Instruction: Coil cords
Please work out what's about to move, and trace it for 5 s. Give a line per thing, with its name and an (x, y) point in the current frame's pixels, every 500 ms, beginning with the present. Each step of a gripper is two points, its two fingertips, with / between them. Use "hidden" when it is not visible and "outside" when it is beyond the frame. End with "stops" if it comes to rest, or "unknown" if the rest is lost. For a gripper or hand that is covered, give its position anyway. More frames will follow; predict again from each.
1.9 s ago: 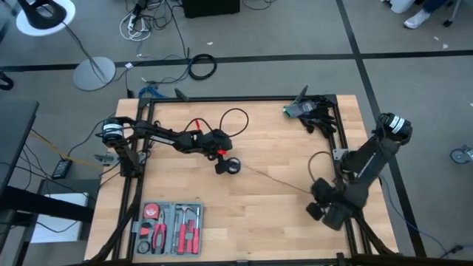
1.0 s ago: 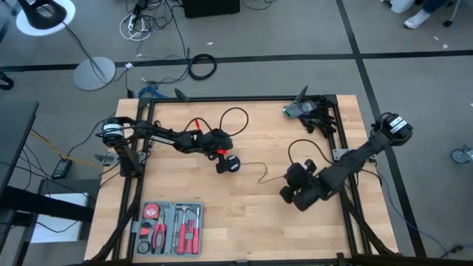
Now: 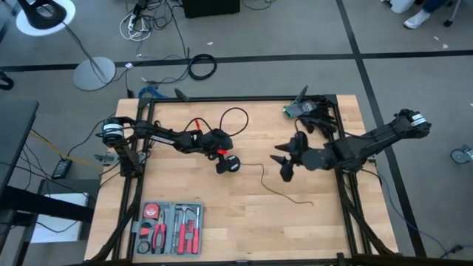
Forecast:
black wire spool: (233, 163) (233, 163) (233, 163) (235, 166) (253, 181) (263, 188) (264, 193) (260, 196) (252, 194) (247, 190) (245, 186)
thin brown wire: (271, 190) (271, 190) (272, 191) (273, 187) (289, 192) (288, 194) (278, 191) (277, 191) (279, 191) stops
robot's left gripper: (232, 146)/(235, 162) (232, 146)/(236, 161) (232, 145)/(236, 161) (230, 147)/(234, 163) (227, 146)/(230, 162) (232, 148)/(235, 163) (233, 150)/(236, 166) (236, 168)/(237, 184) (242, 175)/(242, 193) (242, 173)/(242, 191) (241, 166)/(243, 183)
robot's right gripper: (271, 156)/(275, 148) (253, 162)/(255, 155) (252, 168)/(253, 165) (266, 175)/(266, 175) (300, 188)/(300, 188) (294, 188)/(294, 188) (274, 189)/(276, 185) (271, 196)/(272, 195) (260, 195)/(260, 195) (239, 181)/(239, 181) (245, 181)/(245, 181)

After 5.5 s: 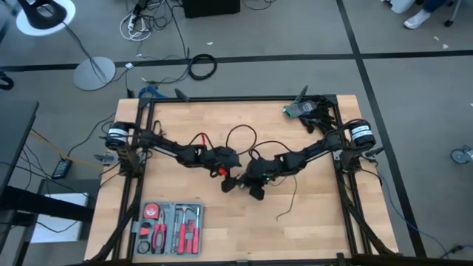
black wire spool: (242, 181) (243, 174) (244, 169) (245, 169) (244, 169) (243, 168) (240, 165) (238, 164) stops
thin brown wire: (282, 187) (279, 186) (277, 185) (277, 185) (277, 185) (276, 185) stops
robot's left gripper: (242, 164)/(244, 180) (241, 160)/(244, 175) (241, 155)/(244, 171) (240, 150)/(243, 167) (241, 151)/(245, 167) (238, 150)/(243, 166) (233, 146)/(240, 162) stops
robot's right gripper: (247, 185)/(247, 185) (262, 173)/(262, 173) (259, 176)/(259, 176) (256, 178)/(256, 178) (255, 178)/(255, 177) (253, 176)/(253, 176) (245, 181)/(246, 177) (245, 183)/(246, 179) (242, 182)/(244, 178) (242, 188)/(244, 183) (245, 188)/(245, 187)

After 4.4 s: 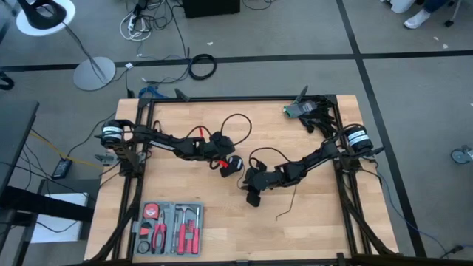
black wire spool: (236, 163) (236, 163) (234, 161) (232, 160) (232, 160) (231, 160) (229, 161) (238, 171) stops
thin brown wire: (273, 185) (273, 185) (272, 184) (272, 184) (272, 184) (273, 187) (282, 194) (297, 191) stops
robot's left gripper: (232, 145)/(238, 161) (231, 146)/(237, 162) (228, 143)/(235, 159) (226, 143)/(233, 159) (226, 143)/(233, 159) (225, 143)/(232, 159) (219, 139)/(226, 155) (215, 138)/(222, 154) (216, 138)/(224, 153) (220, 141)/(228, 156) (230, 148)/(237, 164)
robot's right gripper: (242, 188)/(244, 183) (244, 187)/(244, 186) (261, 192)/(261, 191) (253, 191)/(253, 190) (243, 190)/(244, 184) (253, 192)/(253, 191) (287, 203)/(287, 203) (314, 205)/(314, 205) (285, 190)/(288, 186) (259, 175)/(262, 168) (253, 178)/(256, 172)

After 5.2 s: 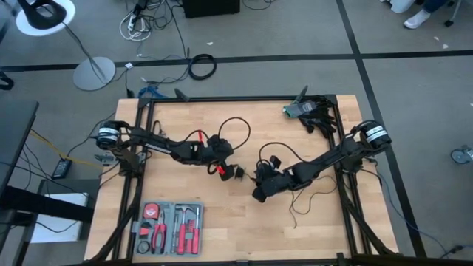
black wire spool: (239, 173) (239, 174) (248, 174) (249, 173) (247, 171) (245, 169) (246, 168) (249, 167) stops
robot's left gripper: (231, 148)/(238, 164) (234, 152)/(240, 168) (225, 151)/(232, 167) (232, 151)/(239, 168) (236, 151)/(242, 168) (235, 153)/(241, 169) (239, 153)/(245, 169) (250, 150)/(256, 167) (257, 144)/(262, 163) (260, 145)/(265, 163) (261, 146)/(266, 164)
robot's right gripper: (252, 178)/(255, 172) (252, 178)/(254, 173) (252, 178)/(254, 173) (255, 176)/(258, 170) (261, 181)/(262, 180) (251, 177)/(251, 177) (256, 175)/(256, 174) (258, 174)/(258, 174) (267, 174)/(267, 174) (274, 181)/(274, 181) (276, 183)/(276, 183)

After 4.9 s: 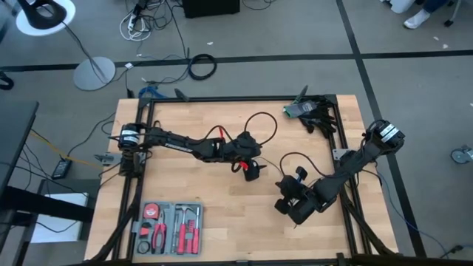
black wire spool: (251, 167) (251, 167) (251, 167) (251, 167) (251, 167) (251, 168) (250, 168) (250, 168) (249, 168) (246, 167) (242, 165)
robot's left gripper: (261, 146)/(266, 165) (260, 145)/(265, 163) (253, 149)/(259, 167) (249, 149)/(254, 163) (249, 152)/(251, 163) (248, 154)/(251, 163) (247, 155)/(250, 165) (246, 156)/(248, 165) (244, 156)/(246, 166) (243, 156)/(246, 166) (240, 153)/(243, 163)
robot's right gripper: (276, 184)/(276, 183) (276, 184)/(276, 183) (273, 186)/(273, 186) (271, 186)/(271, 186) (270, 182)/(270, 181) (269, 178)/(269, 177) (268, 178)/(269, 177) (269, 170)/(271, 168) (260, 163)/(262, 159) (261, 162)/(262, 160) (274, 181)/(274, 181)

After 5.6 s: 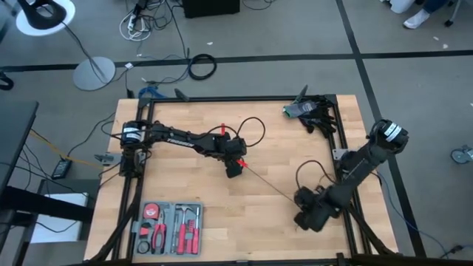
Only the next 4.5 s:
robot's right gripper: (303, 210)/(303, 210) (316, 208)/(316, 208) (283, 198)/(286, 194) (257, 169)/(260, 164) (253, 165)/(255, 160) (248, 165)/(250, 163) (264, 177)/(264, 177) (256, 175)/(257, 173) (250, 166)/(253, 162) (271, 182)/(271, 182)

